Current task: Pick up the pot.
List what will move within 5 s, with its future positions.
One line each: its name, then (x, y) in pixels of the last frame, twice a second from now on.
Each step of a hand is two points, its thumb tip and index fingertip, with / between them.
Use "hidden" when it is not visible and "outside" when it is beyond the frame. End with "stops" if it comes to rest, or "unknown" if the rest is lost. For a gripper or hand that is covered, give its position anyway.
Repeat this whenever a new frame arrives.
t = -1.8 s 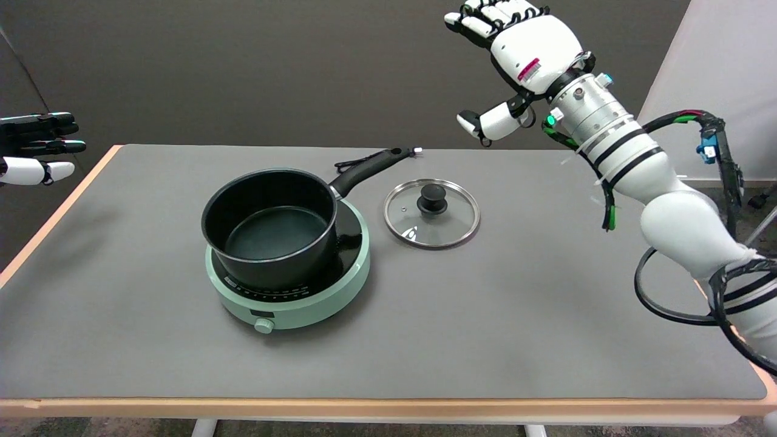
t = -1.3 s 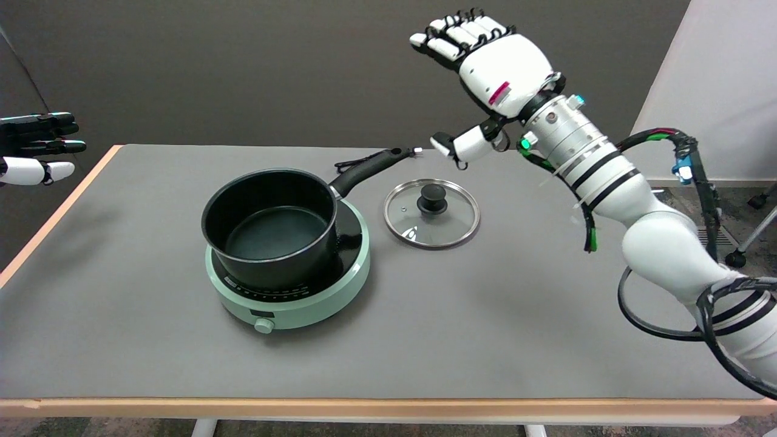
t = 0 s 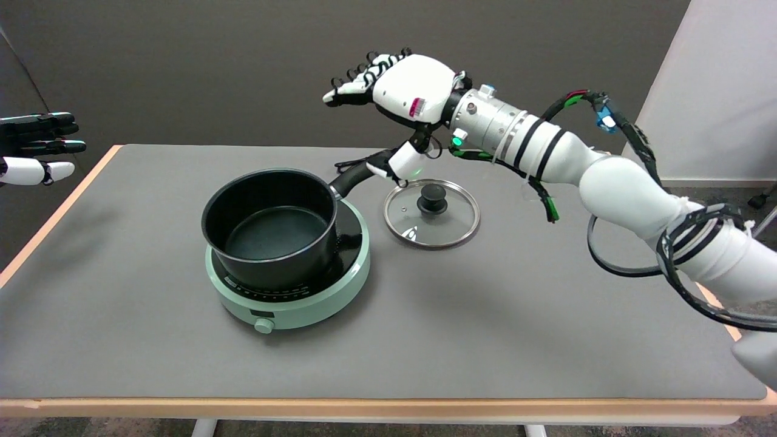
right robot hand: (368, 165)/(325, 101) (369, 180)/(324, 123) (367, 184)/(323, 131) (362, 181)/(318, 127) (340, 136)/(316, 74) (354, 149)/(317, 48) (368, 161)/(317, 21) (392, 182)/(314, 5) (404, 202)/(298, 35) (391, 206)/(283, 69) (383, 209)/(276, 95)

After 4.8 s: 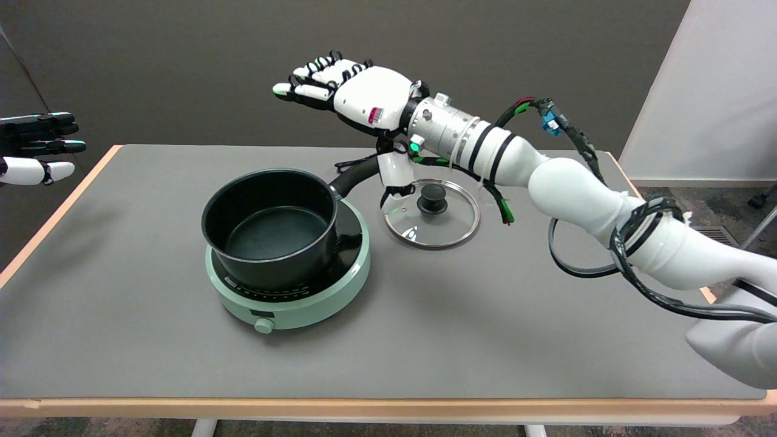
right robot hand: (384, 208)/(274, 90) (382, 212)/(278, 102) (378, 203)/(285, 109) (382, 211)/(292, 118) (385, 218)/(296, 126) (381, 222)/(296, 134) (378, 220)/(296, 136) (382, 224)/(300, 137) (385, 220)/(324, 157) (375, 209)/(345, 172) (369, 206)/(348, 174)

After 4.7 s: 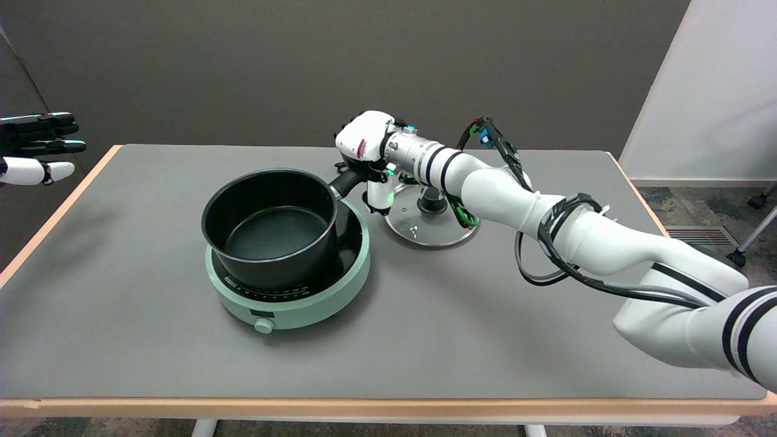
right robot hand: (369, 204)/(348, 174) (369, 208)/(348, 175) (369, 211)/(349, 176) (371, 212)/(351, 175) (371, 205)/(353, 172) (363, 192)/(352, 169) (358, 191)/(351, 170) (367, 210)/(352, 175) (384, 223)/(356, 177) (376, 215)/(358, 177) (370, 200)/(363, 173)

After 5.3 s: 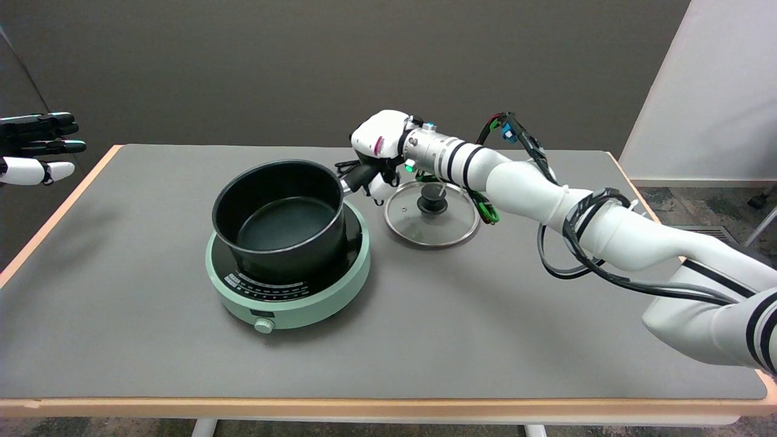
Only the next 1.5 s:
black saucepan: (285, 218) (304, 192) (323, 166) (339, 146)
right robot hand: (365, 191)/(365, 171) (385, 175)/(390, 157) (404, 160)/(414, 143) (420, 148)/(433, 131)

